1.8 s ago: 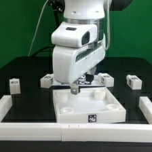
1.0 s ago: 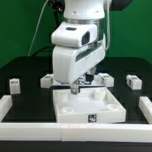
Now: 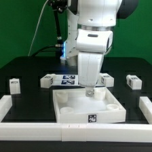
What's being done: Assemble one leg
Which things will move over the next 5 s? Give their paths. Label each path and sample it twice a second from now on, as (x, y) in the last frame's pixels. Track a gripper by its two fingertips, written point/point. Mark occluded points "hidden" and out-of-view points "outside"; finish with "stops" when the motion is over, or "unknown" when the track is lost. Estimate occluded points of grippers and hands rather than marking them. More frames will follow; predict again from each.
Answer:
white square tabletop: (87, 105) (87, 105) (87, 105) (87, 105) (87, 106) (87, 106) (88, 107) (101, 111) (114, 114) stops
gripper: (90, 95)/(93, 85) (93, 96)/(89, 85) (92, 96)/(88, 86) (89, 100)/(85, 89) (88, 98)/(86, 92) (87, 95)/(87, 94) (87, 95)/(87, 94) (105, 99)/(105, 98) (117, 101)/(117, 100) (117, 103)/(116, 99) (118, 106)/(115, 96)

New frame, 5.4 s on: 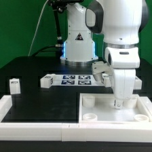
gripper: (118, 106)/(115, 96) (124, 88)/(120, 80) (123, 86)/(123, 79) (116, 83)/(130, 78) (123, 78)/(144, 76) (124, 78)/(145, 76) (136, 78)/outside (130, 78)/(149, 76) (125, 77)/(143, 76) (126, 78)/(143, 78) (125, 81)/(143, 80)

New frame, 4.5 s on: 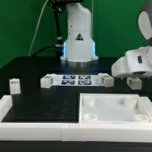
white table leg with tags: (134, 82) (133, 82) (133, 82) (132, 82) (131, 77) (131, 73) (133, 73) (138, 73) (135, 69) (132, 64) (130, 62)
gripper: (126, 78)/(143, 78) (125, 81)/(143, 80) (125, 81)/(141, 81) (129, 81)/(137, 81) (128, 75)/(136, 75) (127, 72)/(136, 72) (129, 71)/(138, 71) (133, 71)/(142, 70) (129, 66)/(138, 64) (128, 59)/(137, 58) (121, 55)/(131, 54)

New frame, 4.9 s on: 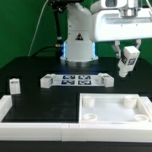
white table leg with tags: (129, 61) (133, 67) (137, 73) (136, 77) (141, 85) (143, 90) (146, 94) (146, 98) (145, 101) (145, 104) (145, 103)
gripper: (122, 56)/(131, 56) (121, 61)/(132, 60) (129, 69)/(140, 68) (126, 70)/(137, 69) (132, 80)/(144, 78) (129, 82)/(141, 82) (136, 87)/(147, 86) (139, 94)/(150, 92) (137, 96)/(148, 94) (138, 99)/(149, 97) (133, 100)/outside

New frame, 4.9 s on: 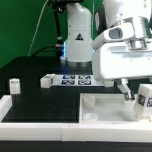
gripper: (135, 99)/(150, 97) (131, 100)/outside (136, 88)/outside (142, 89)/outside (134, 85)/outside (133, 87)/outside (130, 95)/outside (130, 96)/outside (134, 98)/outside (136, 100)/outside (139, 99)/(150, 96)

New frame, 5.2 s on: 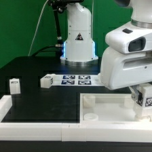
gripper: (139, 99)/(151, 96) (140, 98)/outside (141, 95)/outside (134, 96)/outside (137, 98)/outside (137, 101)/outside (141, 100)/outside (142, 100)/(151, 96) (138, 99)/(151, 97) (138, 98)/outside (133, 96)/outside

